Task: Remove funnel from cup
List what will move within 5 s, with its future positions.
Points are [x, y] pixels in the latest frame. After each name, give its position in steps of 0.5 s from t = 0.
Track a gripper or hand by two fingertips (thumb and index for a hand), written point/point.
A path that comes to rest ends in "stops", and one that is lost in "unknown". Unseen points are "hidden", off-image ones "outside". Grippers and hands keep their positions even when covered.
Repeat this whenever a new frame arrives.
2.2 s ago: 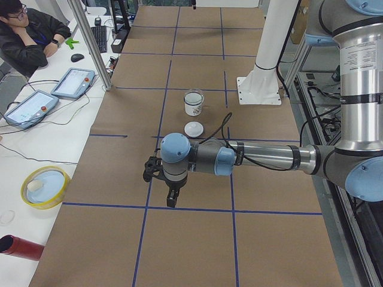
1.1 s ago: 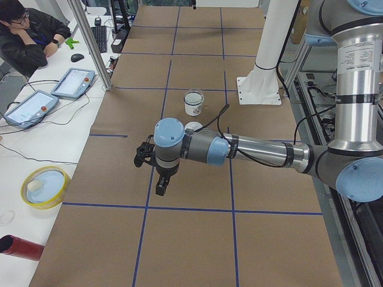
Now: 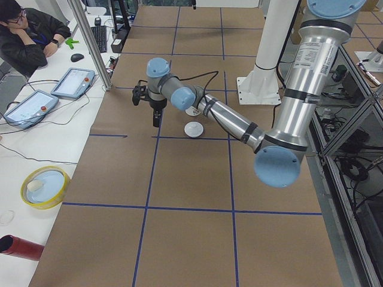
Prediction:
clear glass funnel: hidden hidden [194, 97] [194, 97] [194, 97] [196, 94] [180, 88] [159, 84] [142, 98] [133, 107] [134, 110]
robot's left gripper: [159, 120]/[161, 106] [179, 97]/[176, 85] [189, 92]/[185, 82] [192, 94]/[189, 86] [193, 95]/[192, 90] [194, 90]/[194, 89] [184, 78]/[184, 78] [153, 77]/[153, 76] [131, 92]/[131, 92] [126, 103]/[125, 102] [129, 107]/[128, 106]

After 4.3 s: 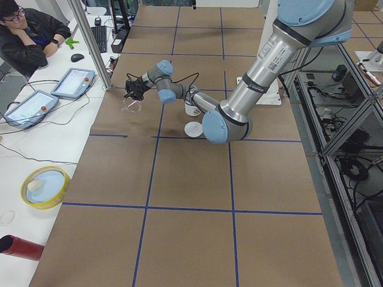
clear glass funnel: [132, 106] [133, 109] [134, 111] stops
human hand on the left: [12, 27]/[23, 20] [12, 27]/[23, 20] [12, 27]/[23, 20] [12, 27]/[23, 20] [12, 27]/[23, 20] [12, 27]/[23, 21] [11, 27]/[20, 24] [10, 27]/[18, 27] stops
robot's left gripper: [126, 98]/[126, 98] [127, 105]/[127, 105] [131, 109]/[129, 106] [140, 106]/[133, 93] [156, 104]/[151, 91] [169, 118]/[168, 106] [182, 130]/[181, 118] [191, 129]/[190, 117] [192, 130]/[191, 119] stops

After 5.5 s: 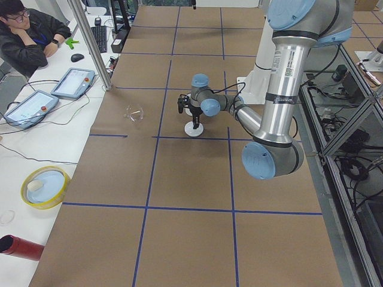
white round lid: [194, 129] [193, 123] [193, 118] [192, 111] [192, 103] [192, 97] stops
robot's left gripper: [195, 129]/[195, 123] [196, 126]/[195, 121] [194, 118]/[194, 113] [193, 99]/[192, 95] [192, 97]/[190, 93] [194, 96]/[193, 92] [195, 96]/[194, 92] [195, 97]/[194, 93] [195, 97]/[194, 93] [194, 98]/[192, 89] [170, 113]/[173, 101]

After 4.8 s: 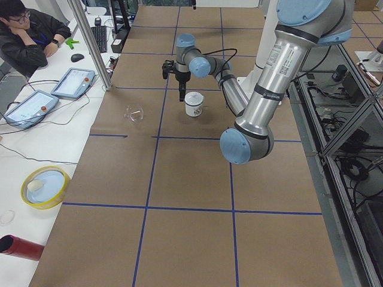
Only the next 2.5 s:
robot's left gripper: [181, 102]/[181, 91] [160, 141]/[165, 126] [166, 191]/[172, 171] [173, 205]/[177, 184] [172, 204]/[177, 183] [171, 202]/[175, 180]

